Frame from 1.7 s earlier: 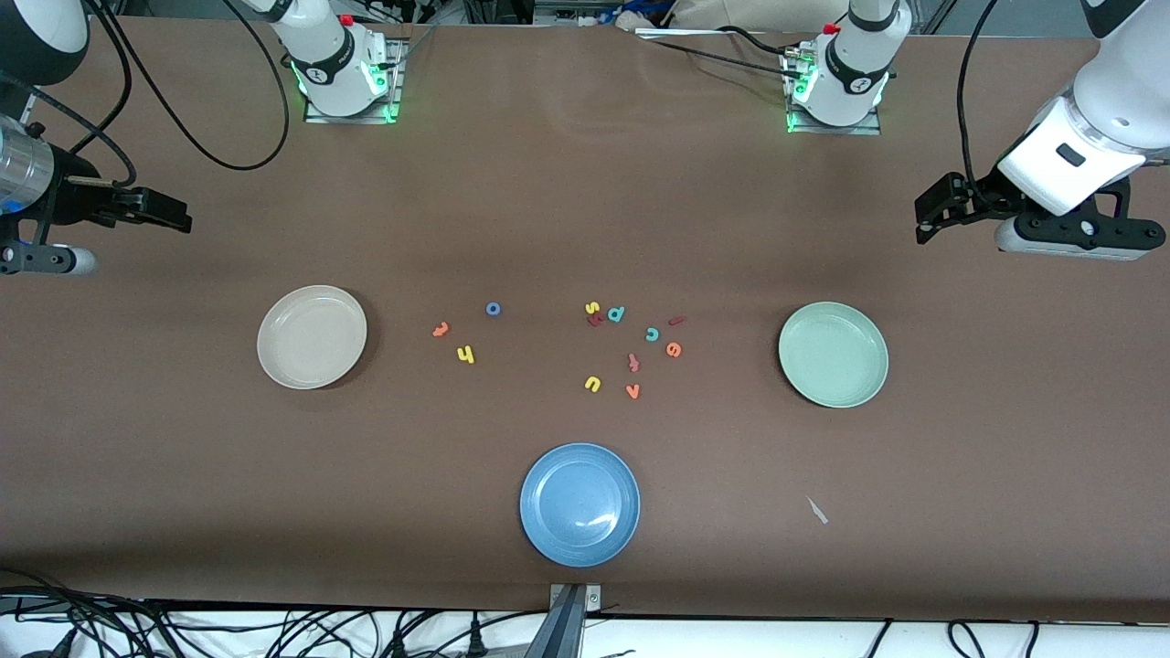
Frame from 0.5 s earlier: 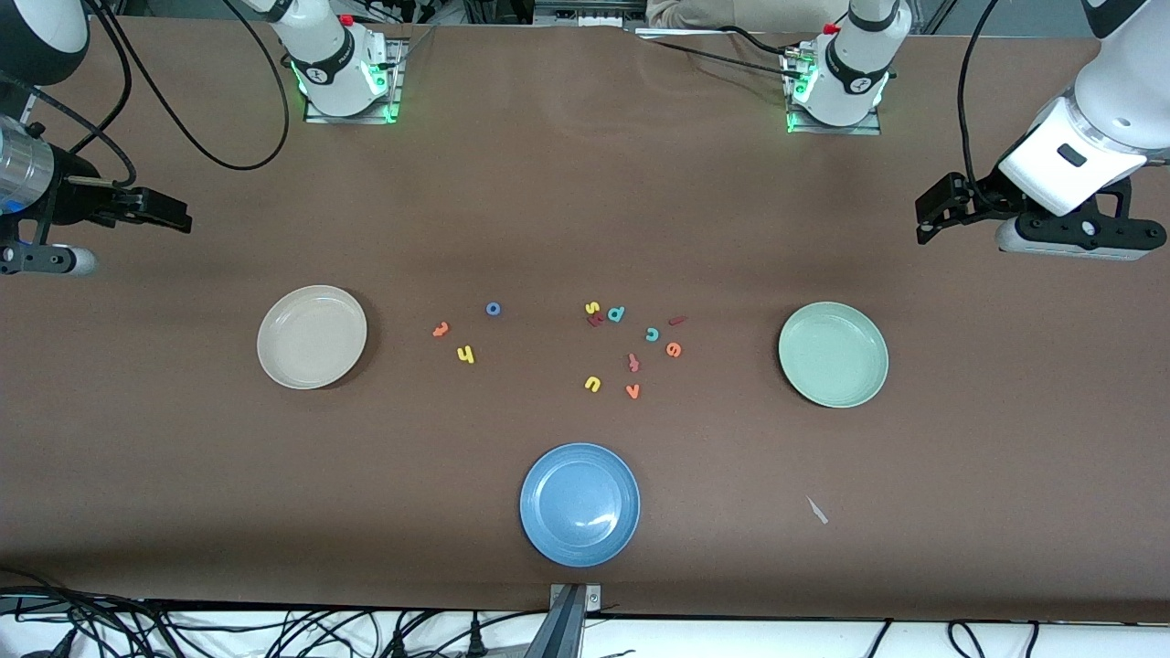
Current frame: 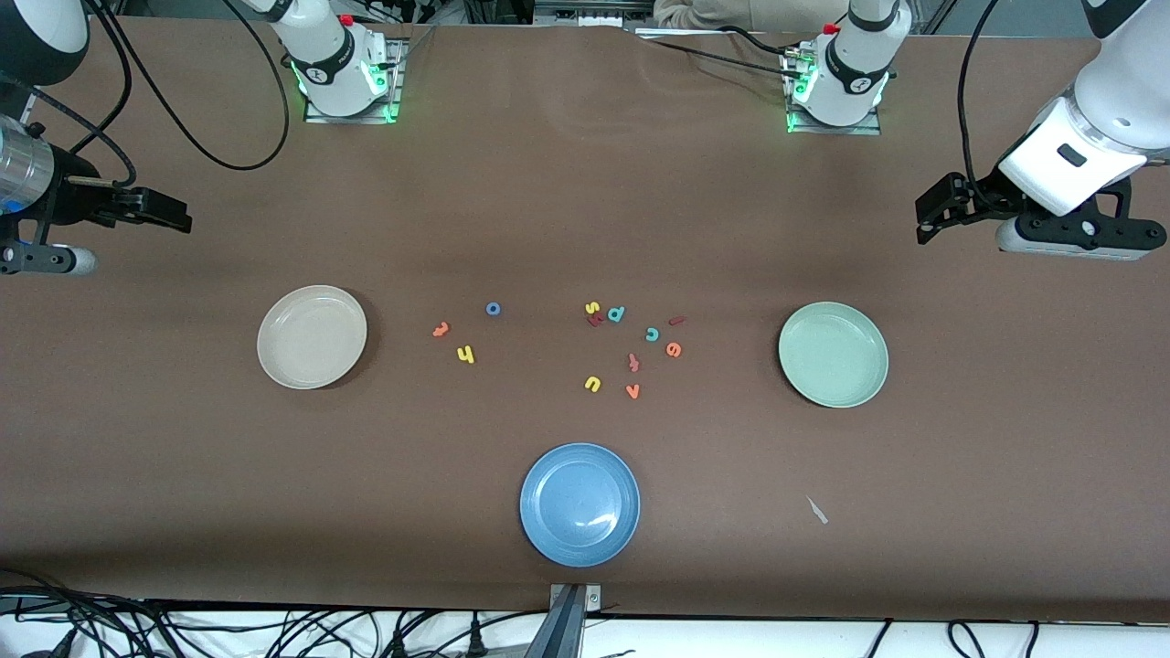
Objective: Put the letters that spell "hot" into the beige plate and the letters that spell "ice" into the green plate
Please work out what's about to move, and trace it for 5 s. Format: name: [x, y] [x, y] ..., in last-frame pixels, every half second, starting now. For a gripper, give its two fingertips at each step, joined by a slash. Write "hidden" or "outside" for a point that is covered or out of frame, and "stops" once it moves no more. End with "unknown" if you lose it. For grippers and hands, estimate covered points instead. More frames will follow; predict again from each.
robot's left gripper: [921, 236]/[994, 242] [921, 236]/[994, 242] [921, 236]/[994, 242] [920, 236]/[993, 242] [912, 242]/[983, 247] [829, 271]/[892, 283] [713, 322]/[767, 335] [668, 341]/[718, 343] [661, 346]/[687, 345] [652, 352]/[674, 348] [655, 349]/[677, 345]
robot's right gripper: [118, 221]/[187, 226] [118, 221]/[187, 226] [120, 222]/[188, 227] [145, 236]/[211, 239] [209, 259]/[272, 263] [322, 295]/[375, 308] [412, 292]/[458, 312] [451, 303]/[492, 324] [465, 302]/[504, 322] stops

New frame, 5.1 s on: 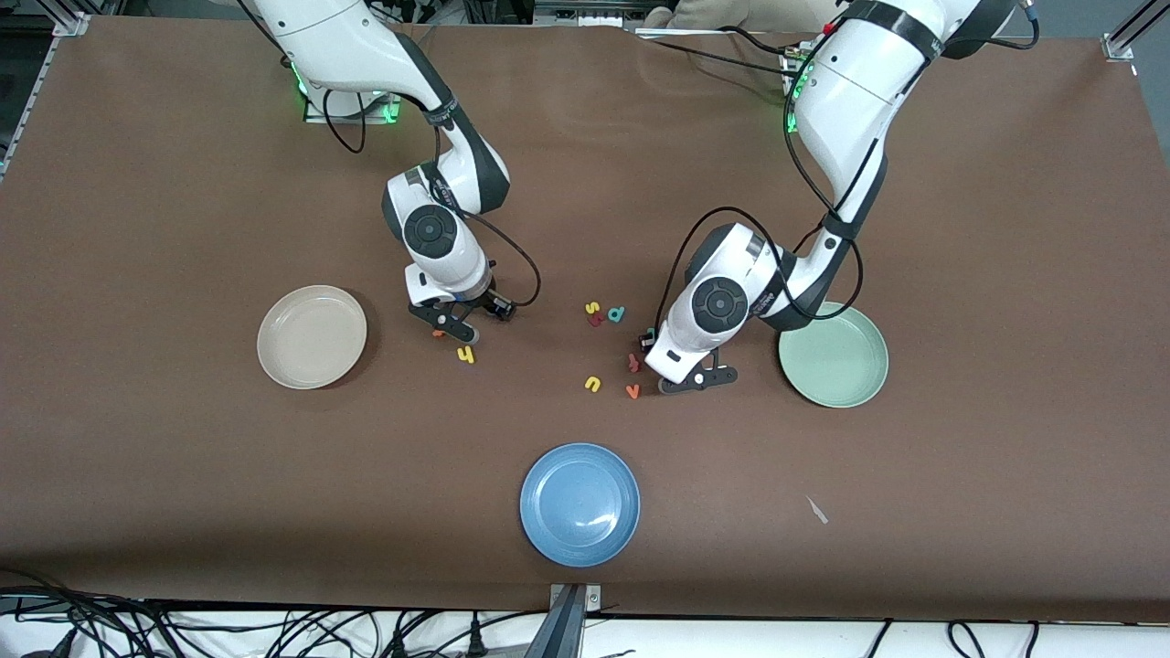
blue letter o: [492, 309] [492, 309] [492, 309] [492, 309] hidden hidden hidden hidden [316, 329] stops
robot's left gripper: [656, 347]/[679, 343] [668, 346]/[674, 345] [672, 350]/[676, 349] [748, 367]/[752, 367] [797, 350]/[801, 350] [793, 348]/[817, 349] [724, 332]/[773, 333] [666, 328]/[712, 317] [644, 344]/[667, 327] [633, 346]/[651, 326] [639, 344]/[657, 325]
robot's right gripper: [477, 302]/[503, 316] [483, 301]/[507, 313] [486, 303]/[504, 312] [486, 304]/[501, 311] [487, 305]/[499, 311] [484, 307]/[495, 313] [393, 310]/[407, 313] [301, 309]/[316, 309] [287, 313]/[321, 313] [348, 318]/[398, 313] [402, 334]/[451, 323]

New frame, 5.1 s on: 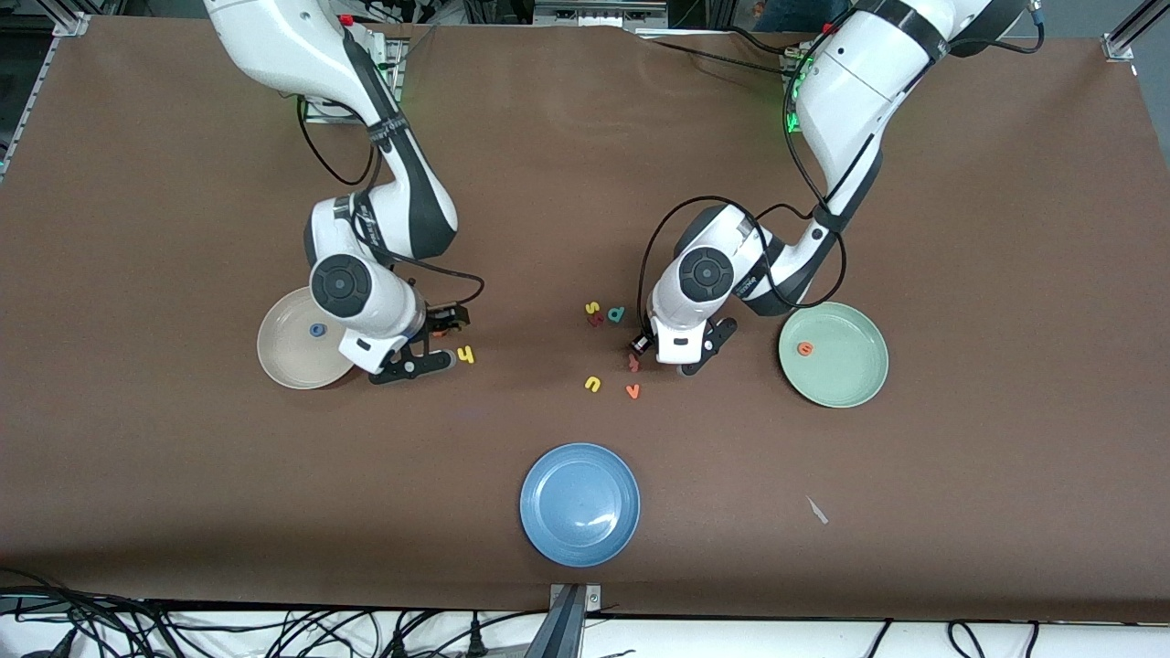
yellow letter h: [464, 353] [464, 353] hidden hidden hidden hidden hidden hidden hidden [327, 340] [327, 340]
robot's left gripper: [639, 344]/[657, 325] [644, 340]/[655, 328] [654, 339]/[663, 330] [717, 344]/[729, 336] [791, 351]/[803, 346] [784, 355]/[825, 343] [732, 325]/[783, 335] [706, 297]/[749, 324] [691, 300]/[725, 334] [678, 303]/[705, 337] [675, 310]/[695, 338]
robot's right gripper: [406, 338]/[455, 327] [433, 356]/[480, 344] [446, 360]/[486, 349] [459, 362]/[476, 357] [462, 361]/[475, 357] [392, 365]/[405, 360] [313, 351]/[326, 347] [328, 339]/[368, 341] [389, 325]/[428, 348] [420, 326]/[452, 354] [429, 328]/[454, 350]

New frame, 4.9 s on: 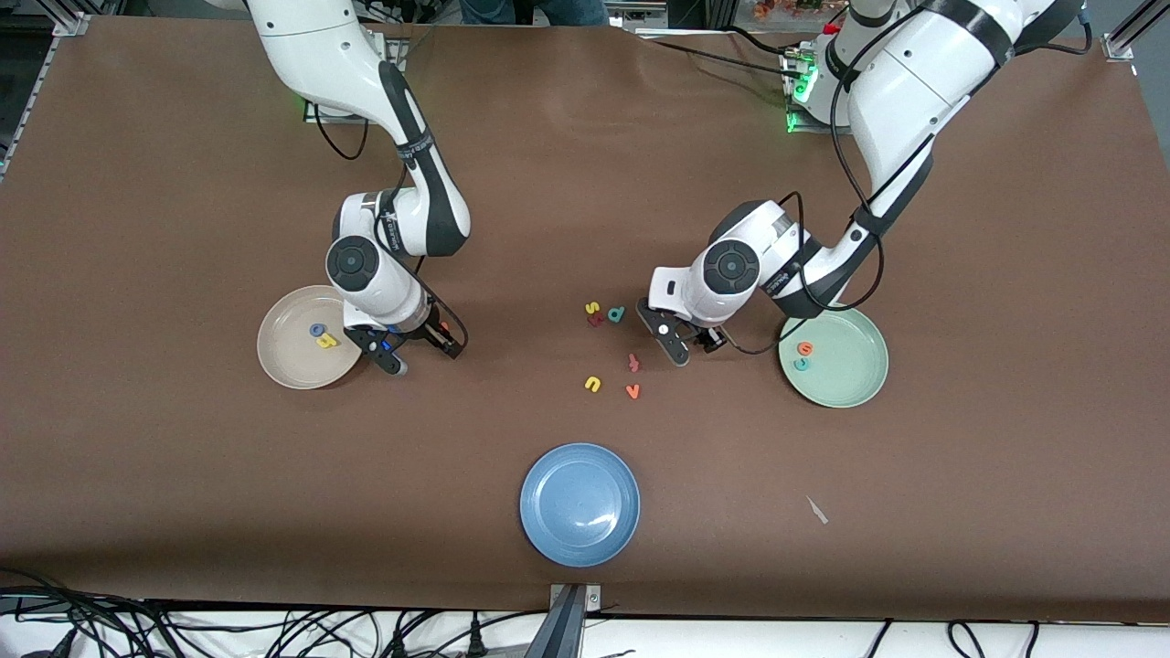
orange letter t: [441, 329] [441, 329] [441, 329] hidden hidden hidden hidden [316, 334] stops
robot's left gripper: [674, 309]/[696, 339] [674, 312]/[690, 333] [676, 321]/[679, 324] [687, 323]/[689, 326] [797, 340]/[799, 343] [821, 334]/[839, 353] [843, 304]/[892, 340] [867, 261]/[934, 291] [915, 250]/[987, 269] [927, 239]/[999, 254] [940, 235]/[1011, 249]
robot's right gripper: [426, 328]/[453, 351] [439, 334]/[452, 345] [444, 335]/[450, 340] [372, 333]/[381, 336] [309, 332]/[320, 333] [297, 332]/[342, 339] [298, 320]/[348, 332] [250, 305]/[301, 316] [150, 230]/[216, 237] [133, 193]/[199, 200] [137, 205]/[204, 212]

